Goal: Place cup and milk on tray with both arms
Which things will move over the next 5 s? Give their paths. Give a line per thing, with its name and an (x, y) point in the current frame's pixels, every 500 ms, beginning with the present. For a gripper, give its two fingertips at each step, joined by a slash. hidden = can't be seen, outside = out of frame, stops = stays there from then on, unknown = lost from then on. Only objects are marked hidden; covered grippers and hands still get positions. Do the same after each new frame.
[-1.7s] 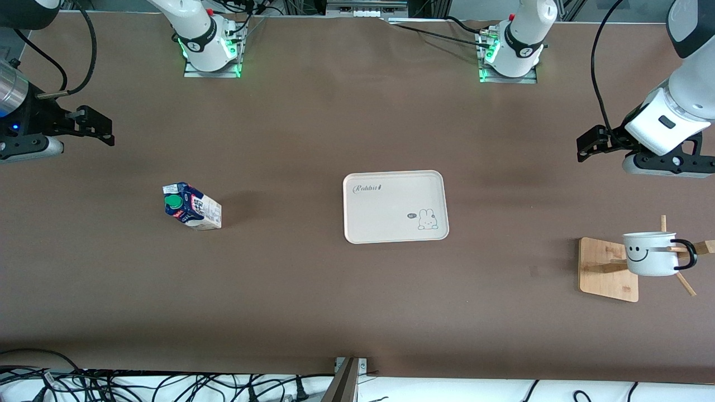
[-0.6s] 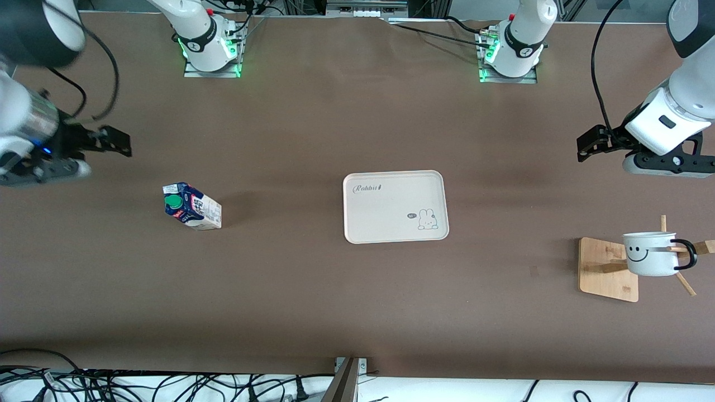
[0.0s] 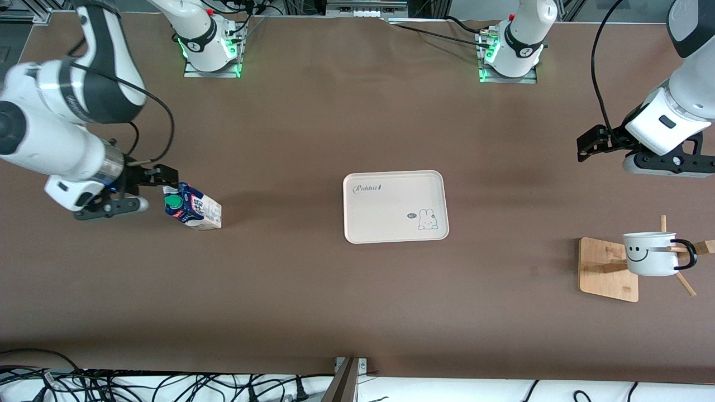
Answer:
blue and white milk carton: (193, 207) (193, 207) (197, 207) (202, 208) (262, 201) (337, 189) (362, 186) stops
robot's left gripper: (581, 158)/(625, 161) (581, 158)/(625, 161) (581, 158)/(625, 161) (581, 158)/(625, 161) (581, 158)/(625, 161) (581, 158)/(625, 161) (581, 158)/(625, 161) (583, 158)/(627, 161) (583, 165)/(626, 167) (600, 195)/(643, 196) (613, 222)/(655, 213)
robot's right gripper: (140, 191)/(176, 185) (162, 196)/(195, 191) (173, 196)/(193, 194) (175, 199)/(192, 196) (238, 187)/(256, 185) (340, 170)/(358, 169) (351, 176)/(368, 174) (350, 177)/(367, 176) (341, 178)/(374, 176) (276, 183)/(314, 187) (162, 162)/(203, 165)

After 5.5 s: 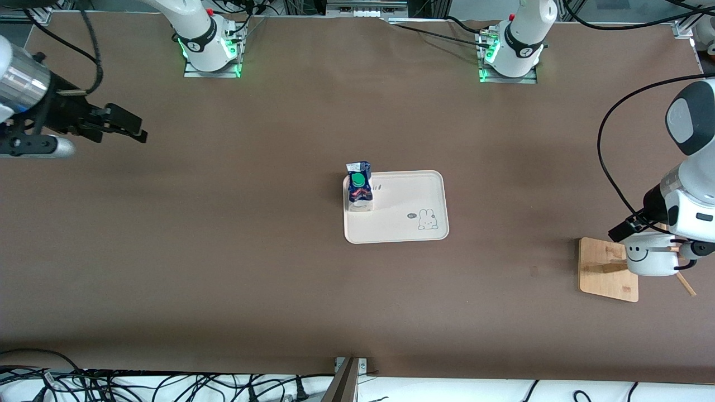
white smiley mug: (655, 254) (655, 254) (655, 253) (655, 250) (643, 244) (630, 238) (616, 236) (587, 236) hidden hidden hidden
robot's left gripper: (614, 237)/(646, 218) (622, 249)/(647, 230) (626, 247)/(638, 238) (633, 246)/(636, 244) (623, 241)/(626, 239) (611, 229)/(614, 227) (590, 227)/(594, 225) (569, 223)/(573, 223) (518, 227)/(522, 227) (477, 224)/(481, 225) (429, 202)/(432, 201)
robot's right gripper: (102, 138)/(143, 138) (89, 133)/(131, 133) (88, 141)/(130, 141) (80, 143)/(123, 144) (82, 147)/(126, 147) stops

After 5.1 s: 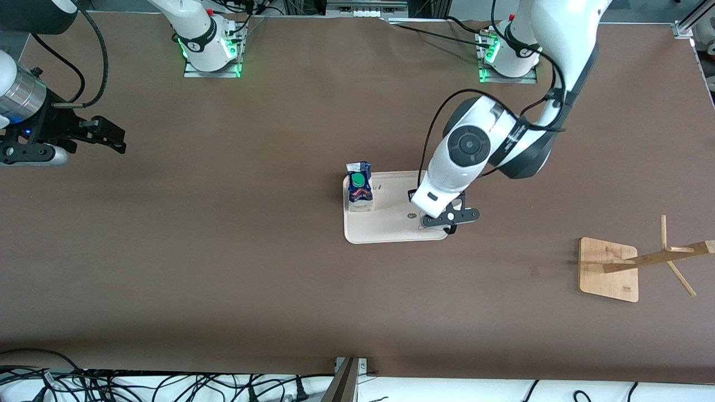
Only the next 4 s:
robot's left gripper: (427, 202)/(430, 201) (409, 193)/(412, 192) (407, 184)/(410, 183) (402, 188)/(420, 181) (404, 191)/(435, 181) (476, 193)/(515, 194) (551, 179)/(596, 187) (585, 163)/(633, 167) (579, 161)/(625, 165)

